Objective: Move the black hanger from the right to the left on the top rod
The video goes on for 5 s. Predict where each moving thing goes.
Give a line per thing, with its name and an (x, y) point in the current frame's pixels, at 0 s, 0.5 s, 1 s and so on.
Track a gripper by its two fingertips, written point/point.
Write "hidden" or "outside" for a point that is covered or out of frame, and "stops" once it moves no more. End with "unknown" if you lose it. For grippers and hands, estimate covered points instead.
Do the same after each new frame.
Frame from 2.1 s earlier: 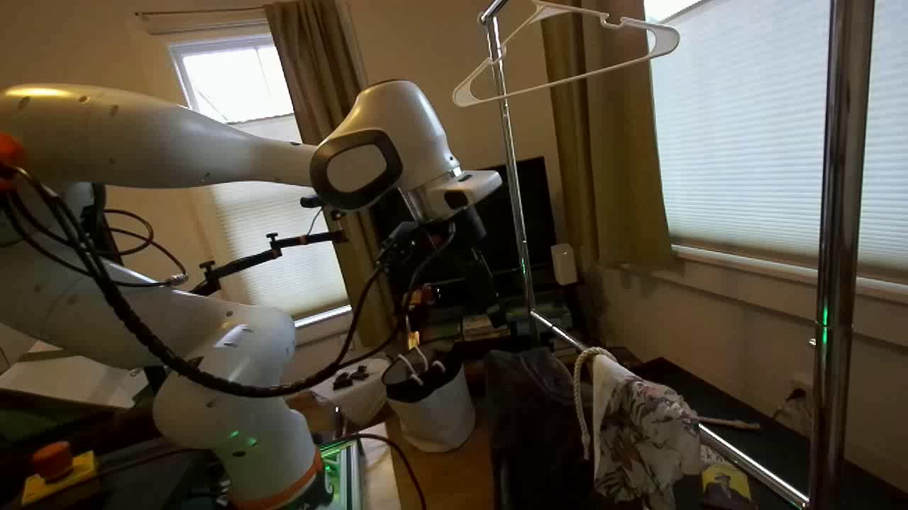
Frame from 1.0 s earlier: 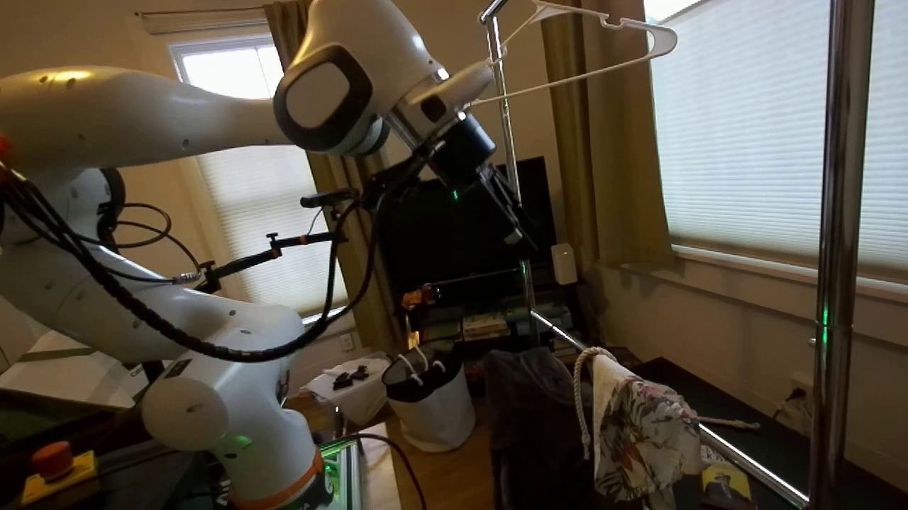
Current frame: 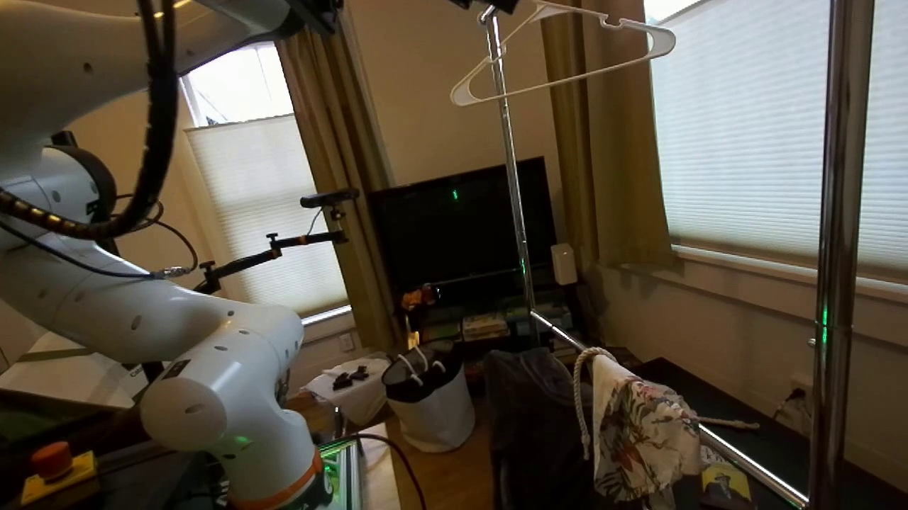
black hanger: hidden hidden hidden hidden hidden hidden hidden hidden hidden (572, 160) (483, 210)
gripper: outside/(525, 1) outside outside outside outside outside outside outside outside (392, 159)/(391, 159) (331, 195)/(331, 195)

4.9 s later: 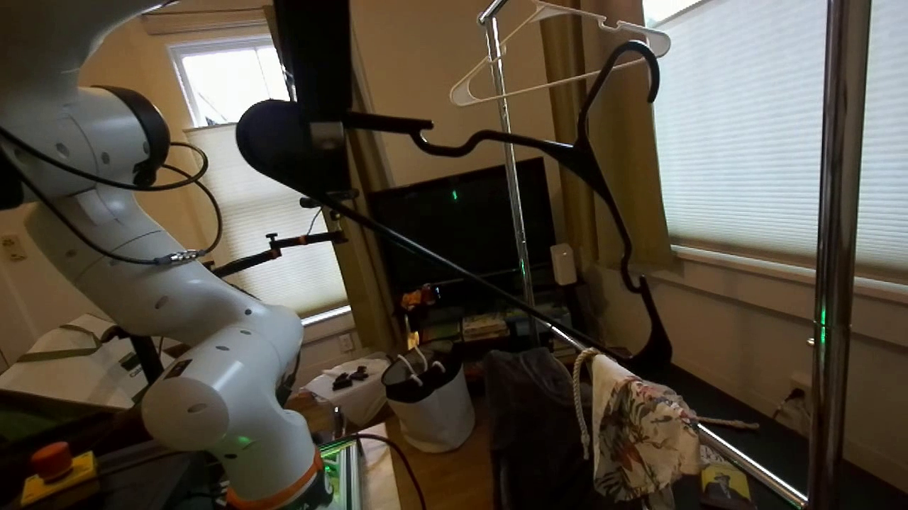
black hanger: (485, 210) (467, 208) (448, 183) (440, 176) (430, 174) (425, 158) (427, 153) (430, 149) (430, 140) (429, 119) (437, 97)
gripper: (330, 194)/(329, 194) (360, 182)/(358, 182) (395, 153)/(392, 154) (399, 143)/(396, 144) (398, 128)/(395, 129) (386, 105)/(383, 107) (394, 105)/(392, 107) (394, 105)/(392, 106) (389, 104)/(387, 106) (376, 88)/(374, 89) (386, 72)/(385, 73)

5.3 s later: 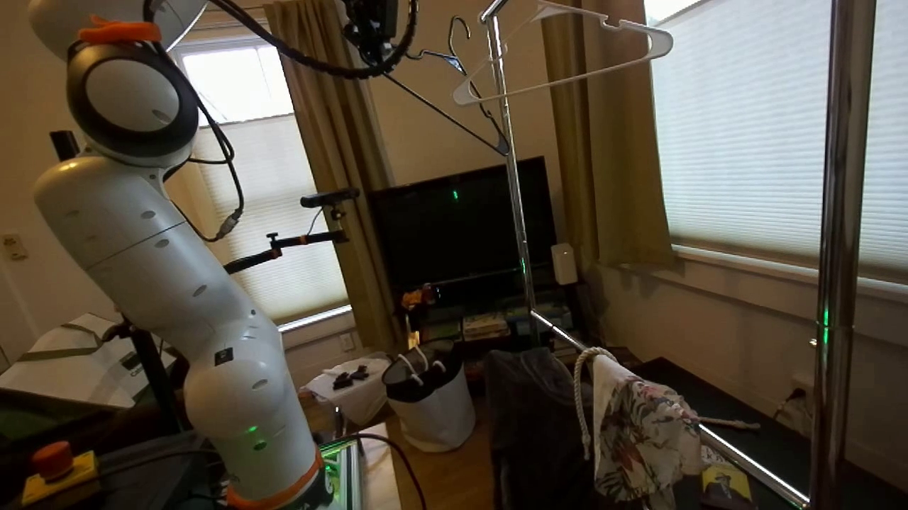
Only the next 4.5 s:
black hanger: (441, 85) (460, 72) (465, 55) (474, 50) (483, 54) (488, 61) (483, 37) (491, 52) (503, 69) (521, 72)
gripper: (391, 69)/(389, 70) (397, 68)/(396, 69) (401, 55)/(400, 56) (414, 50)/(412, 51) (428, 61)/(427, 62) (434, 65)/(433, 66) (427, 41)/(426, 41) (443, 60)/(442, 61) (441, 67)/(435, 71) (405, 48)/(387, 61)

